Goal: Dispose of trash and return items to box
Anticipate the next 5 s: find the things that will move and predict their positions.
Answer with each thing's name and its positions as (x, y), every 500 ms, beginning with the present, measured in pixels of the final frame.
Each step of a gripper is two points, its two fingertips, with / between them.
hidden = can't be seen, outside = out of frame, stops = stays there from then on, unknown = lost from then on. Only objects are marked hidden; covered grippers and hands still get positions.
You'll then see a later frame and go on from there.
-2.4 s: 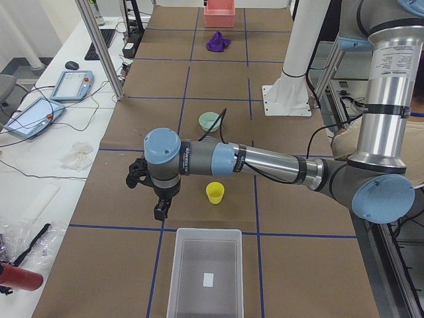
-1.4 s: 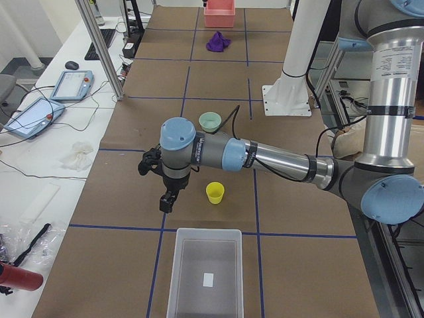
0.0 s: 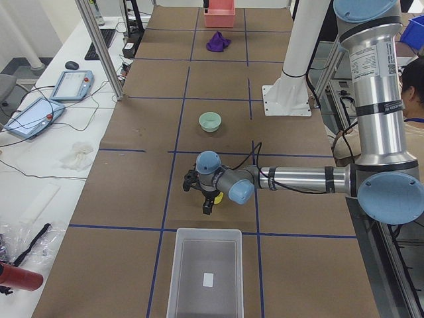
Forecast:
yellow cup: (215, 193) (215, 193) (205, 178) (198, 185) (197, 223) (197, 256) (203, 256) stops
robot's left gripper: (209, 211)/(216, 193) (213, 209)/(218, 196) (208, 187)/(208, 186) (183, 185)/(184, 184) (178, 249)/(178, 248) (191, 267)/(192, 266) (201, 266)/(201, 265) (205, 262)/(206, 262) (194, 252)/(198, 244) (178, 220)/(185, 199) (186, 172)/(190, 153)
robot's right gripper: (206, 14)/(205, 9) (206, 14)/(205, 9) (206, 14)/(205, 9) (205, 13)/(204, 9) (205, 13)/(204, 9) (206, 17)/(205, 12) (208, 23)/(208, 18) (210, 25)/(209, 21) (213, 32)/(213, 26) (215, 36)/(215, 31) (216, 40)/(216, 35)

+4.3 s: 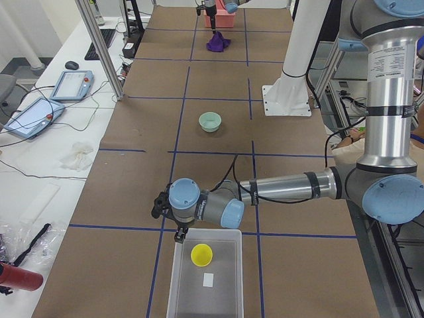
pale green bowl: (210, 122) (210, 122) (210, 122) (210, 122) (210, 122) (211, 120) (201, 121) (188, 122) (185, 158) (192, 220) (201, 267)
purple cloth: (218, 42) (218, 42) (214, 32) (209, 20) (204, 8) (210, 1) (215, 2) (220, 4) (222, 8) stops
robot's left gripper: (183, 237)/(190, 219) (179, 191)/(185, 171) (197, 152)/(198, 134) (210, 131)/(207, 117) (214, 135)/(211, 123) (213, 131)/(212, 130) (203, 119)/(203, 118) (183, 124)/(184, 124) (176, 163)/(176, 162) (178, 237)/(179, 236) (196, 291)/(197, 290)
robot's right gripper: (214, 34)/(214, 29) (216, 39)/(216, 33) (217, 41)/(217, 37) (211, 28)/(211, 27) outside outside outside outside outside outside outside

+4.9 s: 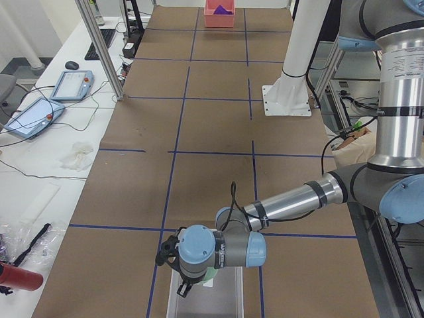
pale green bowl: (201, 267) hidden hidden hidden hidden (214, 302) stops
robot's left gripper: (190, 281)/(190, 280) (208, 306)/(208, 305) (211, 315)/(211, 314) (200, 313)/(204, 299) (174, 254)/(182, 228) (182, 177)/(187, 157) (189, 176)/(194, 156) (190, 197)/(197, 176) (190, 203)/(197, 181) stops
robot's right gripper: outside (210, 3)/outside (211, 5)/(212, 1) (211, 5)/(212, 1) (211, 3)/outside (212, 6)/(212, 1) (213, 7)/(214, 2) (216, 6)/(216, 1) (220, 6)/(219, 0) stops

